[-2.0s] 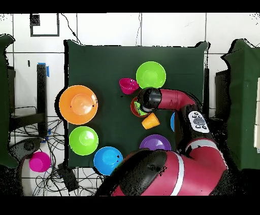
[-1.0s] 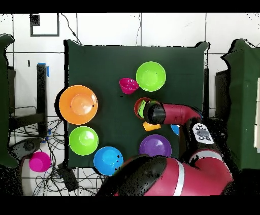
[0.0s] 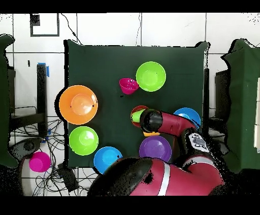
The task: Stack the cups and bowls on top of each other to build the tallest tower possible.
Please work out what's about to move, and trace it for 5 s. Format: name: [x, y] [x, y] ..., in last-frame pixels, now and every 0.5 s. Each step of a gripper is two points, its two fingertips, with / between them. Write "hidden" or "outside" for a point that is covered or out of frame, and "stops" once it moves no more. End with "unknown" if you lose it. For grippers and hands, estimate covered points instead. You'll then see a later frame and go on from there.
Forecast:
small red bowl: [141, 116] [140, 122] stops
orange cup: [152, 130] hidden hidden hidden hidden hidden hidden hidden [152, 142] stops
purple bowl: [155, 151] [155, 162] stops
gripper: [146, 118]/[153, 121] [134, 139]/[141, 143] [130, 143]/[137, 147] [131, 141]/[138, 145] [135, 134]/[142, 137] [136, 132]/[143, 135] [137, 132]/[143, 135] [140, 133]/[147, 137] [144, 133]/[151, 137] [153, 122]/[160, 127] [151, 119]/[157, 123]

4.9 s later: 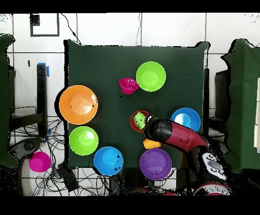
green cup: [141, 120] [141, 120] [141, 120] [143, 118] [143, 122] [141, 121] [141, 117] [141, 115] [141, 115] hidden [141, 116]
gripper: [152, 119]/[158, 123] [140, 121]/[146, 126] [137, 123]/[143, 128] [146, 128]/[151, 132] [149, 127]/[154, 132] [146, 127]/[151, 131] [143, 125]/[149, 129] [143, 122]/[149, 127] [141, 125]/[148, 130] [143, 117]/[150, 121] [146, 112]/[153, 114]

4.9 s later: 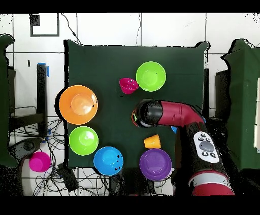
small red bowl: [142, 116] [142, 117] [141, 117] [139, 116] [139, 117] [139, 117] hidden [139, 114] [140, 117] [142, 119] [147, 122]
green cup: [141, 116] [141, 116] hidden hidden hidden hidden hidden [140, 111] [138, 118] [146, 124] [156, 128]
gripper: [145, 112]/[153, 115] [143, 111]/[150, 113] [136, 111]/[144, 112] [133, 111]/[140, 112] [136, 111]/[136, 111] [137, 111]/[137, 111] [138, 110]/[138, 110] [135, 109]/[135, 109] [133, 114]/[133, 114] [143, 117]/[143, 117] [154, 120]/[154, 120]

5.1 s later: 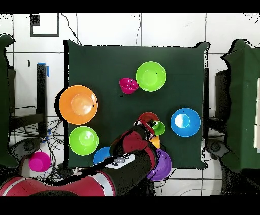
small red bowl: [149, 123] [150, 123] [155, 124] [158, 125] [157, 124] [157, 123] [155, 120] [154, 120] [155, 122] [160, 127] [160, 127]
green cup: [158, 128] [158, 129] [160, 130] [161, 127] [161, 125] [159, 126] [155, 125] [154, 125] [155, 127] [161, 133] hidden
gripper: [155, 121]/[155, 121] [154, 121]/[154, 121] [159, 123]/[159, 123] [158, 120]/[158, 120] [158, 119]/[158, 119] [154, 116]/[158, 121] [150, 117]/[154, 123] [149, 117]/[153, 123] [154, 124]/[154, 124] [157, 128]/[157, 128] [154, 125]/[154, 125]

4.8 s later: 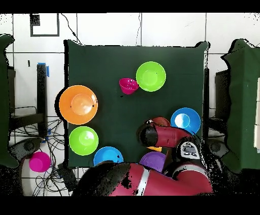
small red bowl: [160, 127] [160, 126] [156, 123] [150, 122] [147, 121] [146, 121] [146, 121] hidden [146, 121] stops
gripper: [156, 127]/[156, 127] [155, 125]/[155, 125] [152, 123]/[153, 124] [144, 122]/[150, 126] [139, 119]/[145, 124] [134, 117]/[140, 122] [141, 119]/[148, 125] [144, 122]/[152, 130] [144, 88]/[151, 95] [130, 95]/[137, 100] [121, 101]/[127, 105]

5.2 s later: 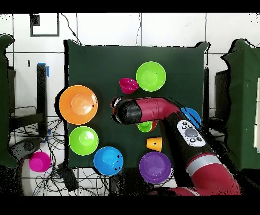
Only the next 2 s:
pink cup: [129, 86] [129, 86] [128, 86] hidden [127, 97]
gripper: [119, 102]/[125, 106] [121, 93]/[127, 97] [123, 82]/[129, 86] [120, 78]/[126, 82] [117, 77]/[124, 82]

